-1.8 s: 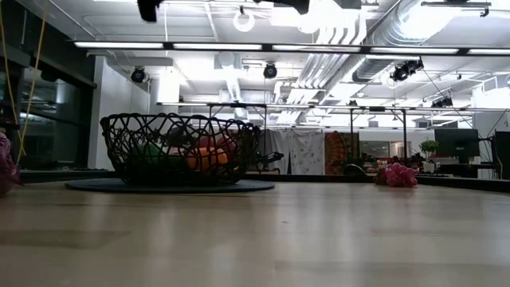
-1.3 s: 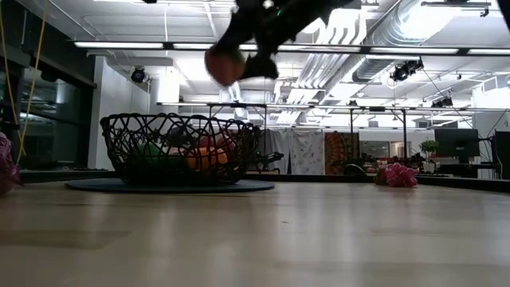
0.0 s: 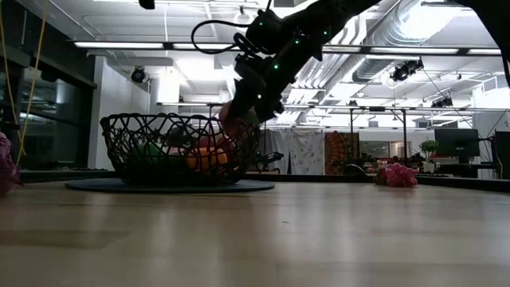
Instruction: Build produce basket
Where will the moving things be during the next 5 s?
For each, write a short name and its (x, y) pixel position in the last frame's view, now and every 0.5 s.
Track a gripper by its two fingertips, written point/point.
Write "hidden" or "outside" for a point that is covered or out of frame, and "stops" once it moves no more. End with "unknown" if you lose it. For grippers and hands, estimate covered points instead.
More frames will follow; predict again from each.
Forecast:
round red peach: (235, 119) (236, 137) stops
robot's left gripper: outside outside outside outside outside outside outside (208, 3)/outside stops
robot's right gripper: (229, 120)/(244, 129) (231, 101)/(244, 113) (287, 51)/(295, 80) outside/(304, 20) outside/(304, 20) outside/(307, 29) outside outside outside outside outside

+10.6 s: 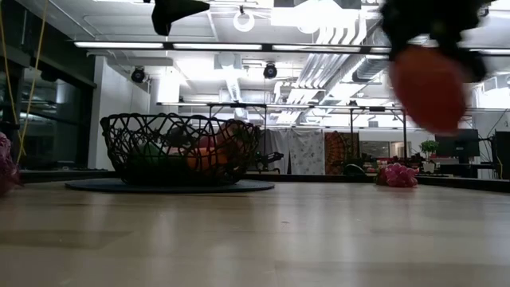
oblong red-orange mango: (428, 89) (354, 63) (297, 40) (293, 31) (262, 41) (236, 53) (223, 67) (222, 74) stops
robot's left gripper: (207, 7)/outside (208, 6)/outside outside (210, 2)/outside outside outside outside outside outside outside outside
robot's right gripper: (392, 64)/(412, 94) (292, 27)/(301, 53) (291, 15)/(298, 39) (287, 5)/(295, 28) (259, 2)/(267, 26) (231, 25)/(240, 48) (218, 46)/(229, 68) stops

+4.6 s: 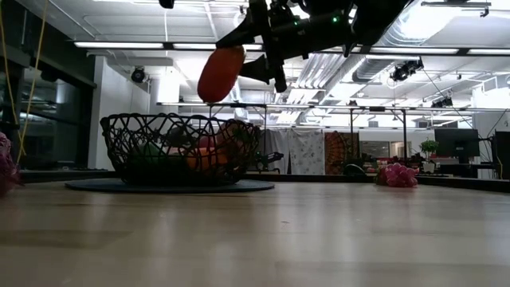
oblong red-orange mango: (221, 73) (222, 76) (221, 84) (219, 99) (218, 113) (213, 124) (183, 152) stops
robot's right gripper: (217, 46)/(228, 69) (218, 49)/(229, 72) (220, 63)/(232, 84) (214, 77)/(227, 96) (212, 88)/(227, 109) (213, 91)/(228, 112) (214, 65)/(230, 96) (251, 17)/(262, 51) outside/(266, 25) outside/(287, 26) outside/(330, 23)

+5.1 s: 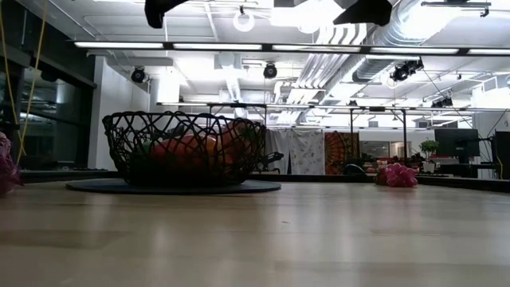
robot's left gripper: outside outside outside outside (228, 2)/outside (229, 0)/outside (205, 12)/outside (143, 71)/(159, 34) (10, 93)/(40, 76) outside outside
robot's right gripper: outside/(333, 23) (357, 4)/(359, 36) outside/(364, 28) outside/(363, 17) outside/(363, 17) outside/(365, 31) (360, 1)/(360, 41) (360, 5)/(362, 46) (368, 27)/(370, 63) stops

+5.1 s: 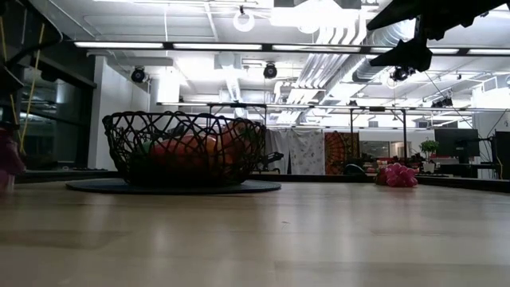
purple grape bunch with stem: (3, 161) (23, 125) (57, 65) (112, 18) (167, 58) (164, 120) (163, 128) stops
robot's left gripper: outside outside outside (129, 31)/(143, 10) (157, 64)/(169, 61) (156, 105)/(166, 108) (159, 111)/(166, 116) (175, 86)/(187, 87) (184, 50)/(202, 45) (205, 14)/outside outside
robot's right gripper: (367, 31)/(370, 64) (366, 32)/(370, 65) (366, 32)/(370, 65) (367, 32)/(371, 65) (367, 34)/(372, 68) (367, 38)/(374, 70) (367, 38)/(374, 71) (367, 38)/(374, 71) (368, 38)/(374, 71) (365, 32)/(371, 66) (357, 2)/(359, 41)

